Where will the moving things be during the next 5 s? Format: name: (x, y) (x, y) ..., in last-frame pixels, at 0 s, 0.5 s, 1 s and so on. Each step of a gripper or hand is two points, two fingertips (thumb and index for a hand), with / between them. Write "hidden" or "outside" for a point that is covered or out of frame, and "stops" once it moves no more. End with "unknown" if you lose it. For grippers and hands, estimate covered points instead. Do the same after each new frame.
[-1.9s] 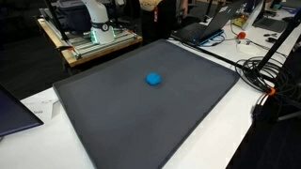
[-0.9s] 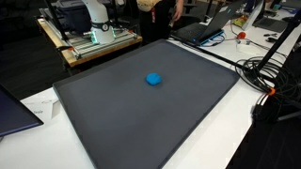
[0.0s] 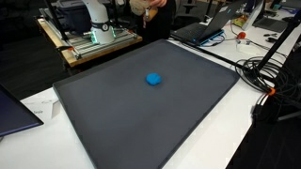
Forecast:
wooden hand roller: (150, 12) (148, 13) (148, 10) (148, 9) (147, 10) (146, 10) (150, 16) (160, 33) (164, 41) (166, 44) (170, 53)
human hand on the right: (150, 1)/(150, 6) (146, 1)/(147, 6) (148, 0)/(146, 2) (148, 0)/(147, 2) (158, 4)/(157, 7) (168, 8)/(168, 12) (174, 13)/(174, 17) (158, 7)/(157, 11) outside outside (173, 3)/(174, 7)
gripper: outside outside outside outside outside outside outside (164, 5)/(172, 4) (167, 23)/(175, 22) (167, 22)/(174, 22) (173, 33)/(181, 32)

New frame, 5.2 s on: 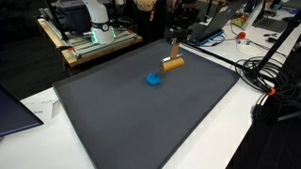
wooden hand roller: (173, 58) (170, 66) (170, 65) (170, 64) (169, 63) (169, 65) (170, 68) (173, 65) (177, 59) (177, 55) (175, 53)
human hand on the right: (173, 3)/(174, 7) (173, 9)/(174, 14) (173, 10)/(174, 15) (173, 11)/(174, 16) (173, 12)/(174, 16) (174, 9)/(175, 13) (175, 9)/(176, 14) (175, 10)/(176, 15) (174, 10)/(175, 15) outside outside
gripper: (173, 38)/(181, 37) (171, 46)/(180, 45) (174, 46)/(181, 47) (176, 41)/(183, 44) (179, 42)/(184, 46) (181, 45)/(184, 50) (182, 50)/(184, 55) (185, 47)/(188, 52) (186, 39)/(191, 42) (185, 32)/(192, 34) (178, 31)/(186, 30)

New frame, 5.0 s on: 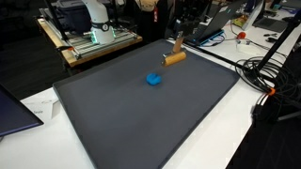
wooden hand roller: (175, 53) (171, 54) (170, 55) (169, 57) (163, 63) (161, 71) (161, 75) (159, 77) (158, 79) (155, 74) (151, 71)
human hand on the right: outside outside outside outside (174, 5)/(176, 8) (173, 8)/(174, 12) (172, 8)/(173, 12) (172, 8)/(172, 12) stops
gripper: (178, 31)/(186, 30) (168, 35)/(177, 30) (162, 39)/(172, 32) (161, 40)/(171, 33) (153, 49)/(164, 42) (148, 61)/(158, 54) (146, 70)/(155, 63) (143, 76)/(152, 68) (140, 76)/(148, 68) (136, 69)/(144, 61) (133, 63)/(141, 54)

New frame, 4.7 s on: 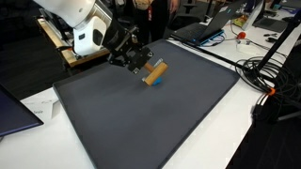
wooden hand roller: (153, 71) (150, 71) (151, 74) (150, 75) (149, 72) (153, 65) (158, 57) (162, 50) (164, 49) (160, 54) (157, 58)
gripper: (135, 65)/(143, 57) (133, 61)/(141, 54) (136, 62)/(144, 55) (137, 60)/(146, 54) (138, 54)/(147, 50) (146, 46)/(153, 43) (155, 34)/(161, 33) (162, 26)/(168, 26) (166, 28)/(172, 27) (167, 28)/(172, 28) (163, 35)/(168, 32)

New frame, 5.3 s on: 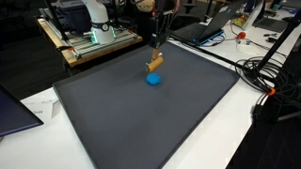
wooden hand roller: (155, 61) (154, 67) (154, 70) (154, 70) (154, 71) (154, 71) (153, 72) (152, 72) stops
gripper: (155, 42)/(161, 39) (153, 51)/(158, 47) (153, 55)/(158, 50) (154, 56)/(159, 51) (154, 57)/(159, 53) (154, 58)/(159, 54) (154, 59)/(158, 54) (153, 59)/(158, 54) stops

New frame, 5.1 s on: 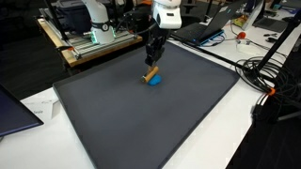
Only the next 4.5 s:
wooden hand roller: (150, 72) (150, 72) (149, 73) (147, 73) (145, 73) (137, 70) (134, 68) (131, 65) (139, 52) (141, 50)
gripper: (151, 60)/(156, 55) (150, 60)/(155, 56) (149, 60)/(154, 56) (148, 61)/(153, 56) (147, 61)/(152, 56) (140, 60)/(145, 56) (139, 60)/(144, 55) (130, 54)/(136, 50) (131, 36)/(140, 32) (129, 29)/(141, 27)

